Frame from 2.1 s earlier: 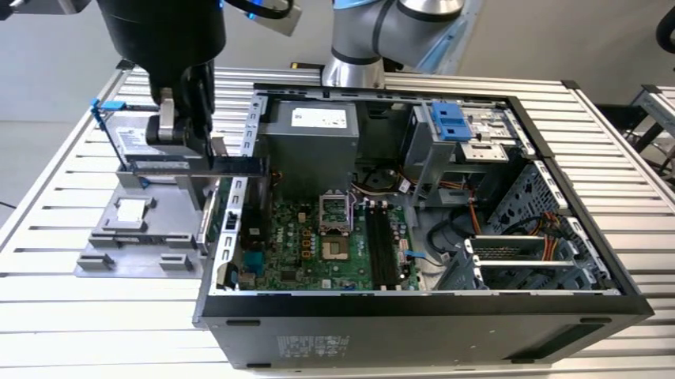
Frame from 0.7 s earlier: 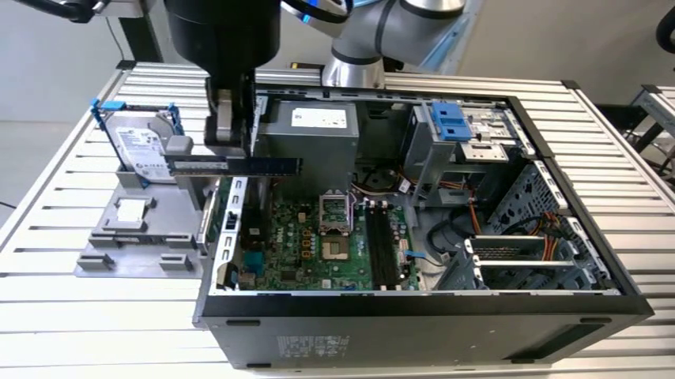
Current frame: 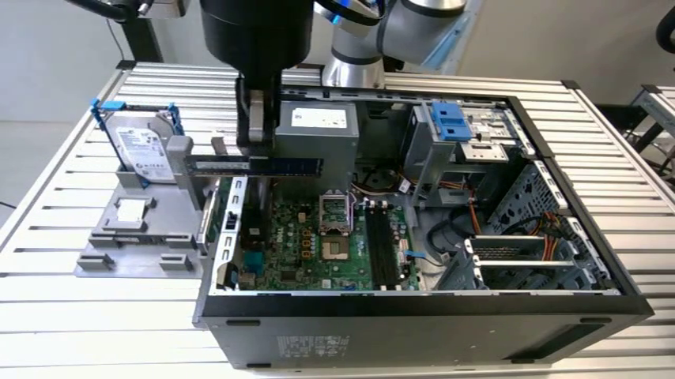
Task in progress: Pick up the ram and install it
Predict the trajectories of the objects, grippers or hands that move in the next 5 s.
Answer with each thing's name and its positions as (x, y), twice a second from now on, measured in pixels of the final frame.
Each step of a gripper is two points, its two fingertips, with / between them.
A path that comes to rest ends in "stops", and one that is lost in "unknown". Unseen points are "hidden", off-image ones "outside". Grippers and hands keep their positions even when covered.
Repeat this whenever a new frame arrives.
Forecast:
RAM stick: (254, 166) (271, 166) (288, 166) (302, 166) (316, 166) (328, 167) (339, 168) (351, 169) (365, 171) (374, 173) (376, 173)
gripper: (263, 164)/(263, 164) (279, 164)/(279, 164) (295, 165)/(295, 165) (311, 165)/(311, 165) (324, 165)/(324, 165) (336, 165)/(336, 165) (347, 166)/(347, 166) (359, 167)/(359, 167) (373, 169)/(373, 169) (383, 170)/(383, 170) (384, 172)/(384, 172)

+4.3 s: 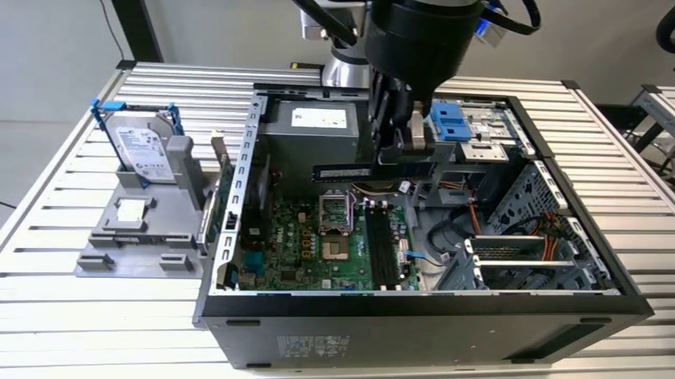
RAM stick: (373, 173) (375, 173) (377, 174) (379, 171) (380, 167) (382, 162) (384, 158) (397, 156) (409, 154) stops
gripper: (380, 170)/(380, 170) (384, 171)/(384, 171) (385, 172)/(385, 172) (385, 170)/(385, 170) (384, 161)/(384, 161) (383, 159)/(383, 159) (390, 157)/(390, 157) (404, 154)/(404, 154) (415, 152)/(415, 152) (421, 151)/(421, 151) (421, 151)/(421, 151)

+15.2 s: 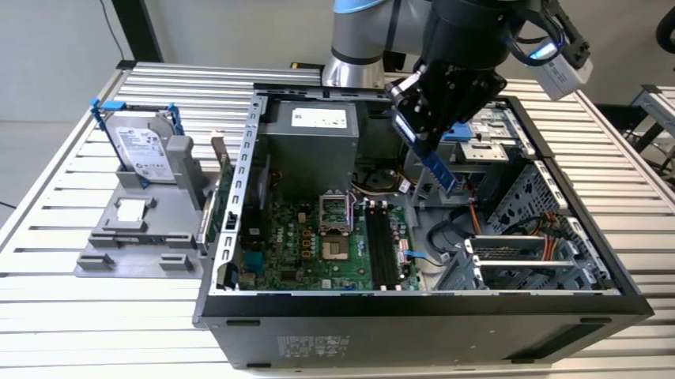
RAM stick: (425, 152) (425, 152) (425, 152) (424, 153) (424, 153) (424, 153) (424, 153) (423, 157) (422, 162) (421, 166) (420, 171)
gripper: (424, 149)/(424, 149) (424, 149)/(424, 149) (425, 149)/(425, 149) (425, 149)/(425, 149) (425, 149)/(425, 149) (425, 149)/(425, 149) (425, 149)/(425, 149) (425, 149)/(425, 149) (423, 153)/(423, 153) (422, 158)/(422, 158) (420, 163)/(420, 163)

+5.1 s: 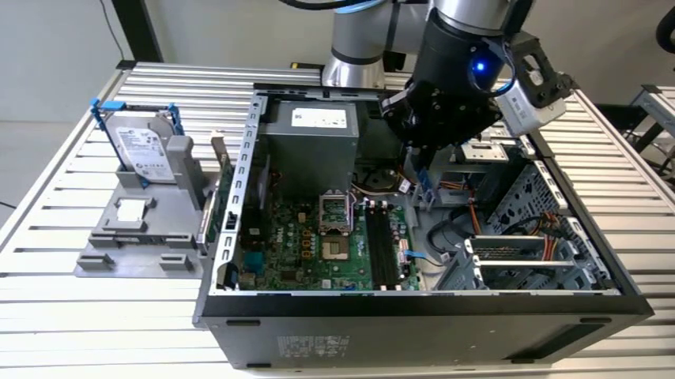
RAM stick: (420, 172) (418, 176) (417, 181) (416, 185) (415, 187) (413, 193) (412, 198) (411, 204) (409, 210) (408, 216) (407, 221)
gripper: (420, 164)/(420, 164) (417, 172)/(417, 172) (415, 177)/(415, 177) (415, 178)/(415, 178) (414, 181)/(414, 181) (413, 186)/(413, 186) (411, 191)/(411, 191) (410, 196)/(410, 196) (409, 203)/(409, 203) (408, 209)/(408, 209) (407, 214)/(407, 214)

